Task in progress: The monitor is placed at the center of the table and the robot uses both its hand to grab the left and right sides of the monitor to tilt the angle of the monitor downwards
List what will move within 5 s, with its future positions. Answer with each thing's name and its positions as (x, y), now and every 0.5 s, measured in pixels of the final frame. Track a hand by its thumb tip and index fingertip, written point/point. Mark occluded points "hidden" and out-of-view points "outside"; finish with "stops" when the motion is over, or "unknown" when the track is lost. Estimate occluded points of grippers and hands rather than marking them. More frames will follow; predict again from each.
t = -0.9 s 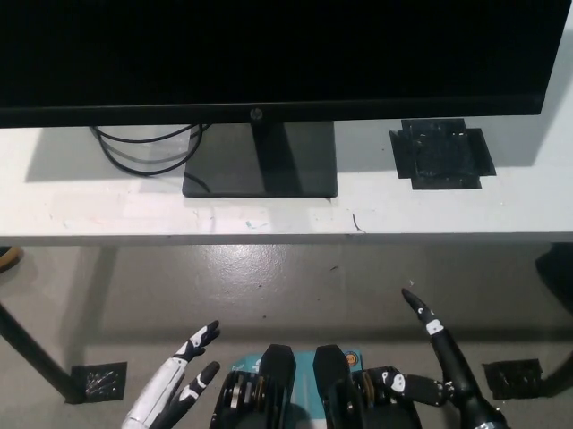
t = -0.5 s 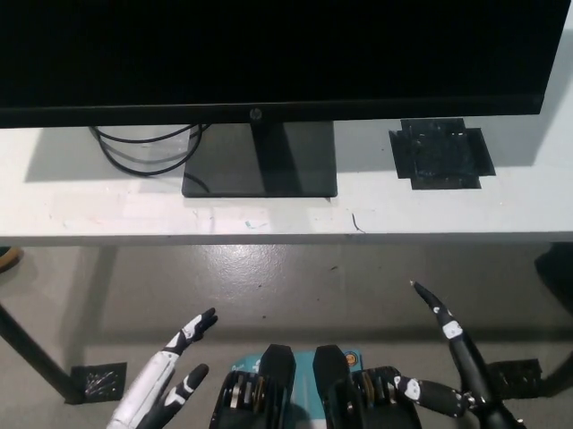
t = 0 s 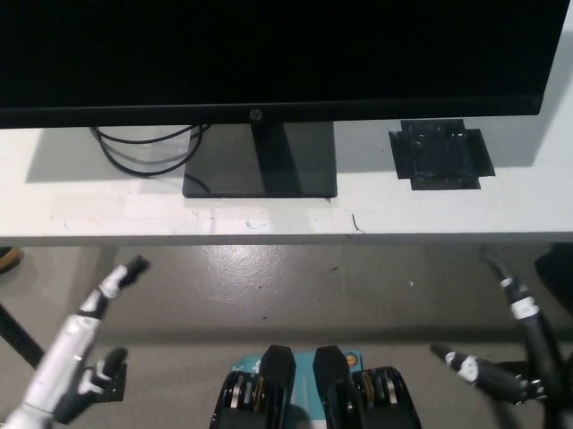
black HP monitor: (267, 68) (267, 68) (267, 68) (267, 68) (266, 67) (255, 66) (249, 66) (253, 66) (257, 66) stops
right robot hand: (433, 349)/(485, 251) (493, 285)/(540, 200) (538, 227)/(571, 150) (550, 163)/(571, 87) (541, 101)/(571, 29) (521, 67)/(571, 0) (507, 58)/(567, 2) (507, 75)/(559, 14) (507, 97)/(554, 47) (509, 86)/(554, 42) (507, 48)/(560, 11)

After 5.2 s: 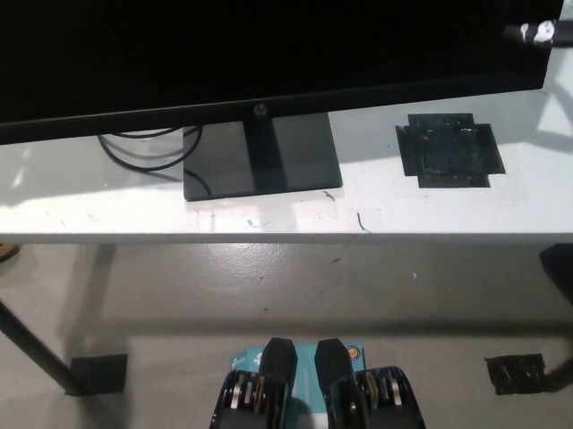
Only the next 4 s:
black HP monitor: (259, 65) (259, 65) (261, 64) (255, 59) (251, 58) stops
left robot hand: outside outside outside outside outside outside (10, 174)/(0, 103) outside (157, 320)/(157, 240)
right robot hand: (505, 32)/(564, 0) (513, 20)/(564, 0) (506, 28)/(551, 0) (490, 58)/(535, 10) (486, 70)/(529, 16) (488, 92)/(526, 28) (502, 163)/(539, 86) (477, 253)/(522, 165) (416, 307)/(467, 203)

